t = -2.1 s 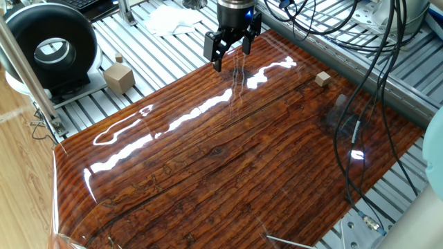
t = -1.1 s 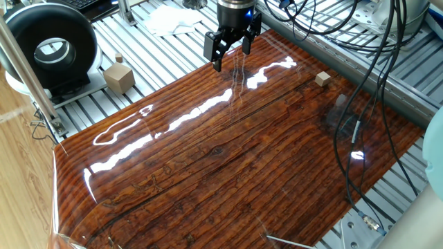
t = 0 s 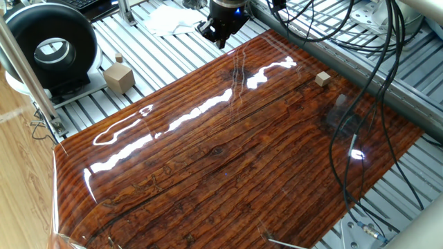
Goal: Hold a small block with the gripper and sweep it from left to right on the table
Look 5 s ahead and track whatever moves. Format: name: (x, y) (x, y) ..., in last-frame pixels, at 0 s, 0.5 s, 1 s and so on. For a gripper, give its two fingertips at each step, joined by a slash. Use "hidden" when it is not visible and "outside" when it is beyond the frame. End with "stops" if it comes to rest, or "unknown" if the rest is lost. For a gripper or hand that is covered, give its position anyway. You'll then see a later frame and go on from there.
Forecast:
gripper: (220, 45)/(220, 45) (219, 44)/(219, 44) (218, 44)/(219, 44) (218, 44)/(219, 44) (219, 44)/(220, 44) (223, 58)/(224, 58) (232, 77)/(233, 77) (237, 74)/(237, 74) stops

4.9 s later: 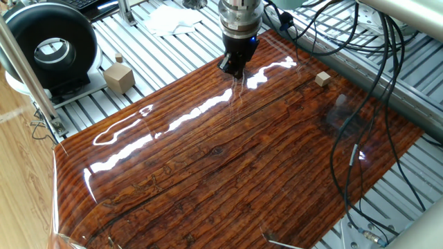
gripper: (238, 76)/(238, 75) (235, 77)/(236, 76) (230, 81)/(230, 80) (232, 85)/(232, 84) (243, 72)/(243, 72) (266, 54)/(266, 54) (276, 55)/(276, 55) (272, 53)/(273, 52) (288, 52)/(288, 52) (306, 48)/(306, 48) (312, 51)/(313, 51)

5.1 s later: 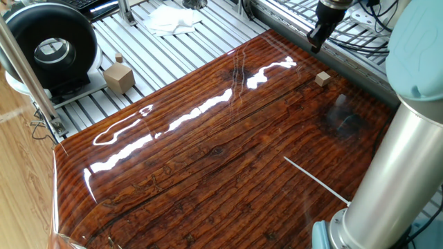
gripper: (312, 51)/(312, 51) (308, 46)/(308, 46) (304, 46)/(304, 46) (312, 54)/(313, 53) (310, 60)/(319, 55) (311, 66)/(319, 61) (315, 69)/(323, 65) (313, 71)/(323, 65) (313, 71)/(323, 65) (320, 74)/(330, 68) (315, 70)/(326, 63)

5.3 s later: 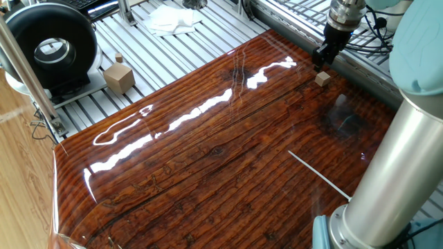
gripper: (315, 70)/(326, 63) (314, 67)/(325, 60) (315, 68)/(325, 63) (317, 72)/(328, 66) (315, 73)/(327, 67) (314, 76)/(325, 70) (314, 78)/(325, 72) (314, 79)/(324, 73) (313, 79)/(323, 74) stops

